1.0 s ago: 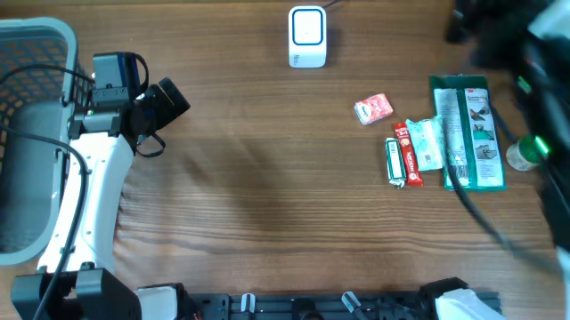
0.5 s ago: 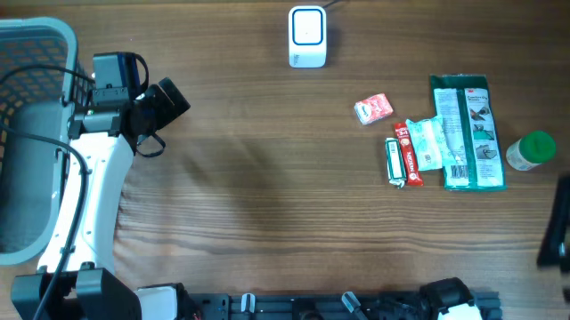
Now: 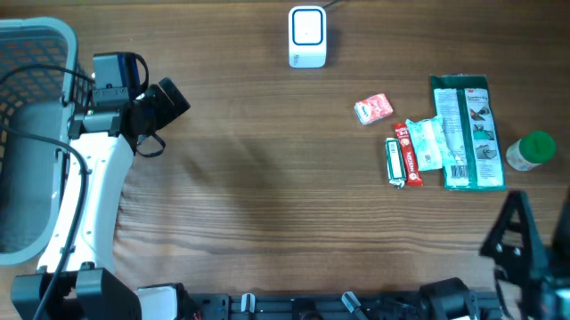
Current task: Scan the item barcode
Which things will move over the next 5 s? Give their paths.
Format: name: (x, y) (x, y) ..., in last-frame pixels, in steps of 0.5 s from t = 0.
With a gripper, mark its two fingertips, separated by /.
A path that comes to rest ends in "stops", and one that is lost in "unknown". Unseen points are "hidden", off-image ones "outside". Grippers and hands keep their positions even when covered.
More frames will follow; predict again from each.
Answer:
robot's left gripper: (142, 125)/(179, 99) (142, 125)/(179, 99) (142, 125)/(179, 99) (142, 125)/(179, 99) (142, 125)/(179, 99) (141, 124)/(178, 98) (84, 126)/(131, 98) (92, 185)/(139, 162) (71, 165)/(125, 169) (114, 156)/(159, 158) (145, 172)/(183, 163)
robot's right gripper: (516, 184)/outside (435, 162)/(482, 152) (393, 167)/(437, 162) (381, 174)/(428, 160) stops

